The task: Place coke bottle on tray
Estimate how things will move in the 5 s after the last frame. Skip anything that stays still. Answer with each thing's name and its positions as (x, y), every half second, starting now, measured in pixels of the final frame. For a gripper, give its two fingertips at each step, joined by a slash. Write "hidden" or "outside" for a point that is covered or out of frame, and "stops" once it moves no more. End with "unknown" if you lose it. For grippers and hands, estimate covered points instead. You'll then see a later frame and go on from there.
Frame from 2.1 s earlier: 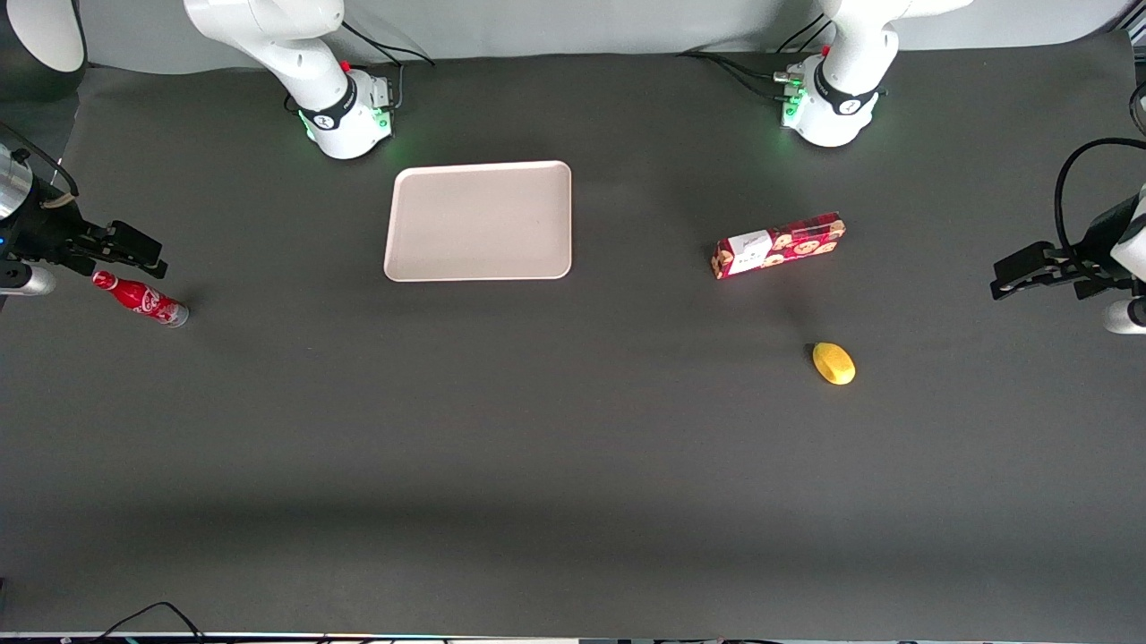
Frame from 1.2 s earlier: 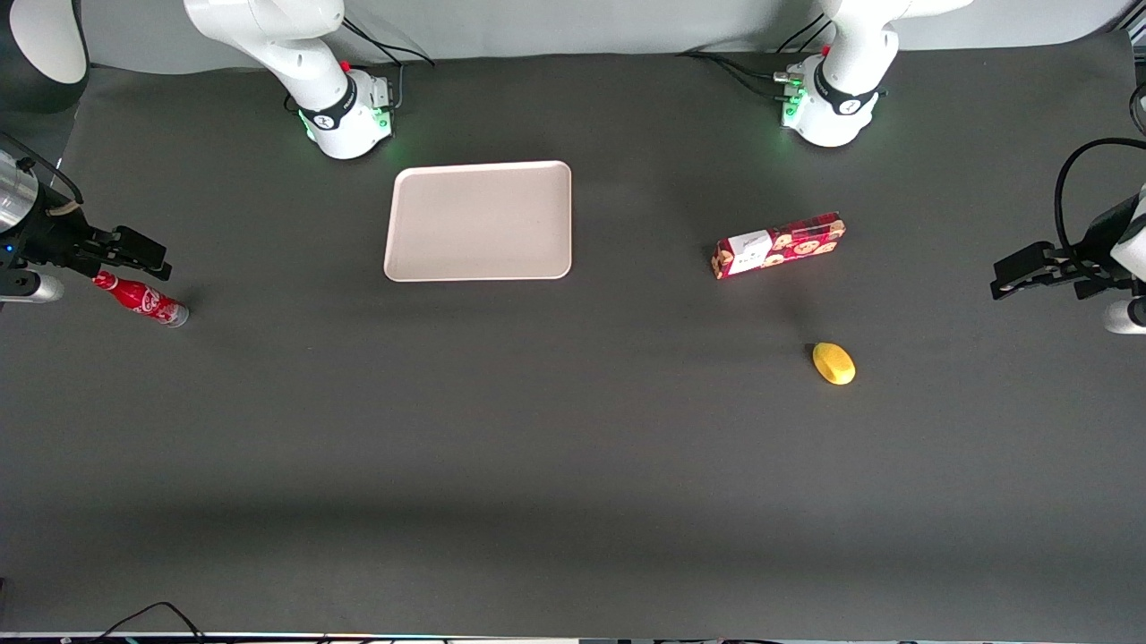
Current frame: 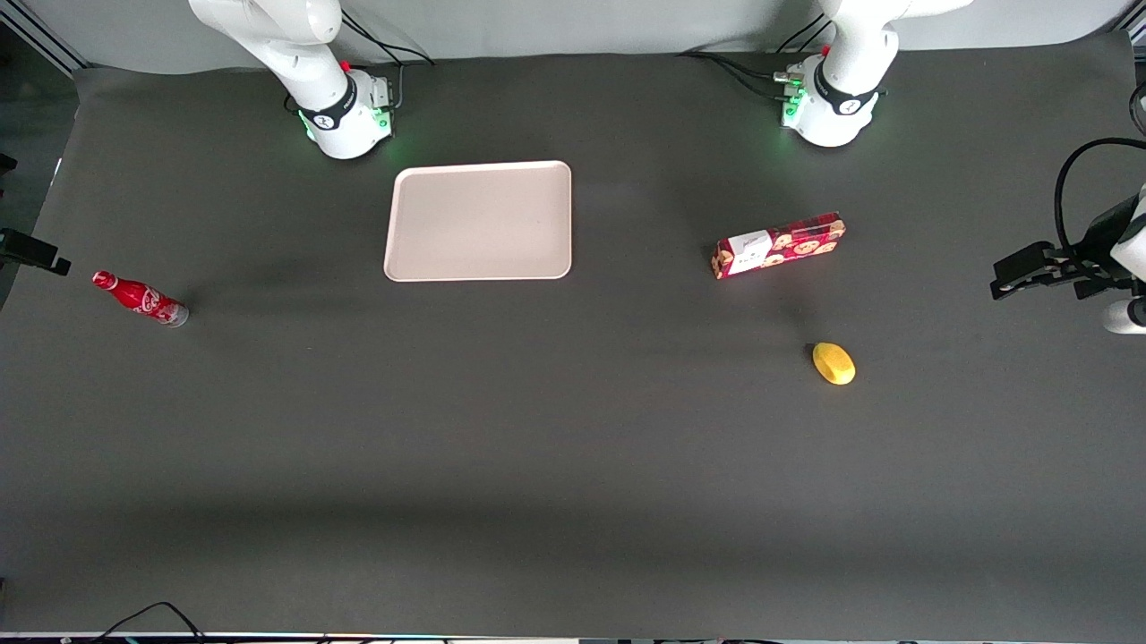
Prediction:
red coke bottle: (143, 301) (143, 301) (143, 301) (143, 301) (143, 301) (142, 300) (109, 289) (47, 271) (67, 261) (184, 267) (300, 254)
gripper: (8, 265)/(67, 271) (52, 279)/(101, 289) (75, 274)/(119, 286) (83, 272)/(126, 284) (86, 273)/(126, 286) (109, 284)/(125, 290) (109, 292)/(124, 296) (10, 263)/(27, 267) outside/(5, 244) (133, 251)/(152, 256) (282, 229)/(298, 236)

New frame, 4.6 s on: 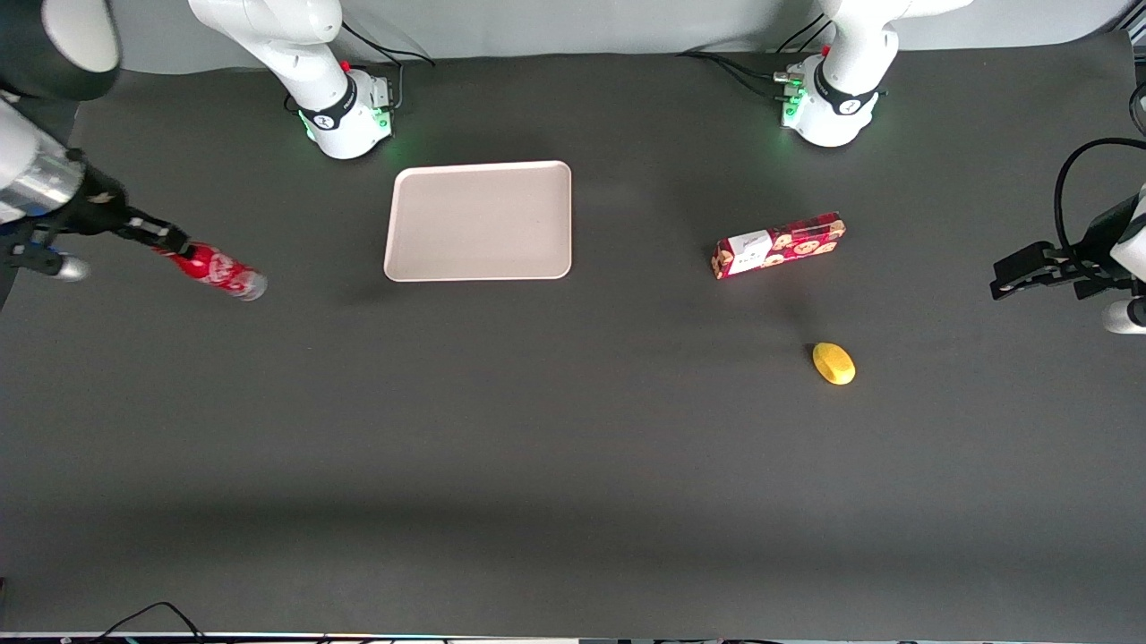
red coke bottle: (213, 268) (329, 249) (373, 243) (391, 244) (399, 249) stops
gripper: (178, 248)/(195, 254) (308, 227)/(324, 234) (358, 222)/(371, 229) (362, 223)/(375, 230) (375, 227)/(388, 235) (371, 229)/(390, 241) (365, 225)/(399, 247) (310, 220)/(349, 247) (169, 249)/(215, 280) (165, 300)/(214, 327) (196, 300)/(251, 322)

